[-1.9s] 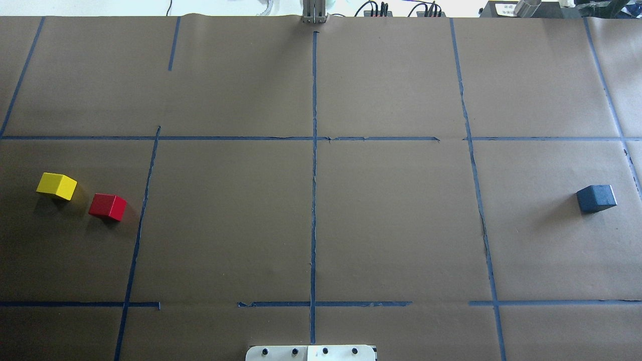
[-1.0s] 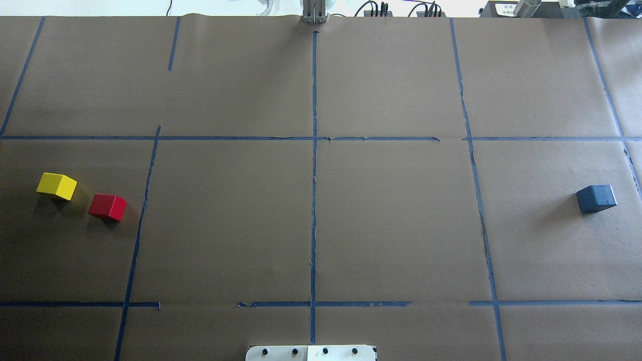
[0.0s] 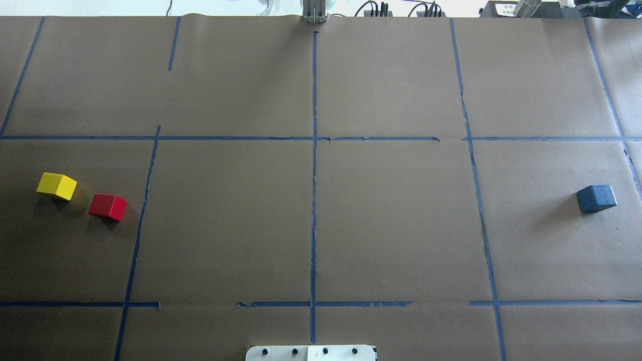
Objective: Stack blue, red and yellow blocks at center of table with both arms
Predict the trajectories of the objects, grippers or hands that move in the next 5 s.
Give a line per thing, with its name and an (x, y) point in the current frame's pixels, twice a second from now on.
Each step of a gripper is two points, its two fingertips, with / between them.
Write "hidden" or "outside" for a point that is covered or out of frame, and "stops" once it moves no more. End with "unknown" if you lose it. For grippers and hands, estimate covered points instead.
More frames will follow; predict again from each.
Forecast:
blue block: (596, 199) (596, 199) (596, 199) (583, 196) (540, 190) (498, 183) (451, 179) (393, 181) (335, 183) (312, 183) (312, 183)
robot's right gripper: outside (635, 183)/outside (589, 181)/(626, 178) (583, 187)/(619, 185) (584, 197)/(617, 194) (564, 192)/(584, 191) (414, 174)/(435, 177) (321, 166)/(342, 172) (304, 177)/(324, 182) (295, 181)/(332, 184) (335, 147)/(376, 152)

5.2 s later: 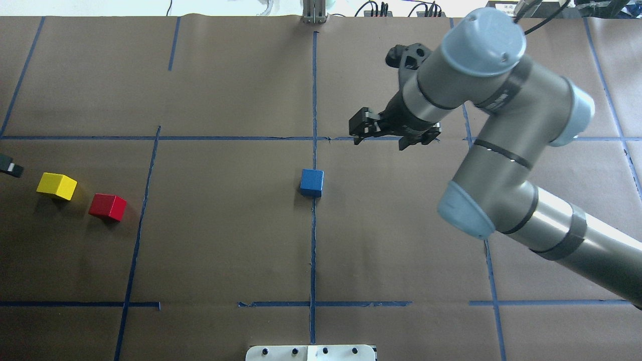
red block: (107, 208) (107, 208) (107, 208) (114, 203) (150, 189) (224, 177) (289, 171) (309, 170) stops
robot's left gripper: (6, 171)/(41, 175) (74, 194)/(110, 197) (93, 210)/(127, 213) (101, 211)/(124, 214) (136, 189)/(157, 191) (217, 182)/(240, 184) (281, 175)/(305, 177) (298, 175)/(322, 177) (298, 176)/(324, 178) (283, 161)/(324, 165) (168, 132)/(208, 141)
robot's right gripper: (369, 140)/(410, 144) (401, 143)/(441, 144) (404, 143)/(443, 144) (406, 143)/(445, 144) (442, 142)/(481, 141) (506, 138)/(545, 133) (532, 143)/(570, 135) stops

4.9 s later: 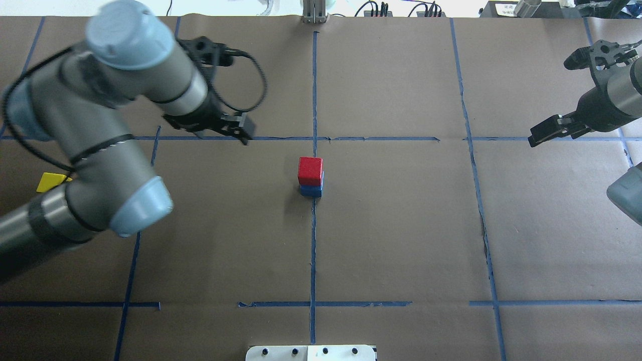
yellow block: (57, 187) (57, 187) (57, 187) (57, 187) (57, 187) (66, 180) (80, 170) (184, 154) (288, 158) (309, 159) (311, 160)
robot's left gripper: (206, 137)/(246, 143) (59, 134)/(96, 147) (23, 152)/(60, 159) (31, 156)/(66, 159) (42, 169)/(75, 173) (48, 188)/(78, 193) (74, 176)/(94, 179) (180, 164)/(205, 165) (279, 165)/(304, 165) (298, 166)/(322, 167) (297, 166)/(329, 166)

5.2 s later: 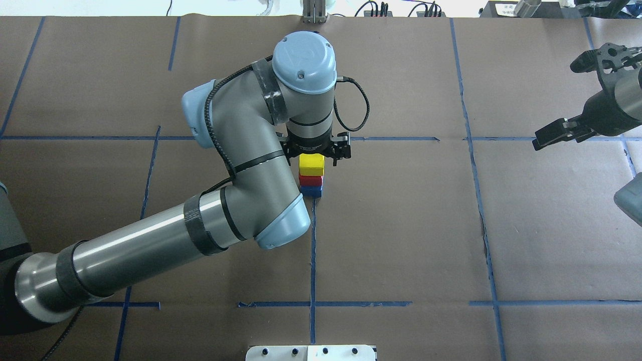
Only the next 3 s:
robot's left gripper: (289, 163)/(331, 163) (203, 146)/(246, 149) (25, 118)/(65, 131) outside outside outside outside
robot's right gripper: (536, 146)/(575, 138) (556, 133)/(595, 128) (620, 120)/outside outside outside stops

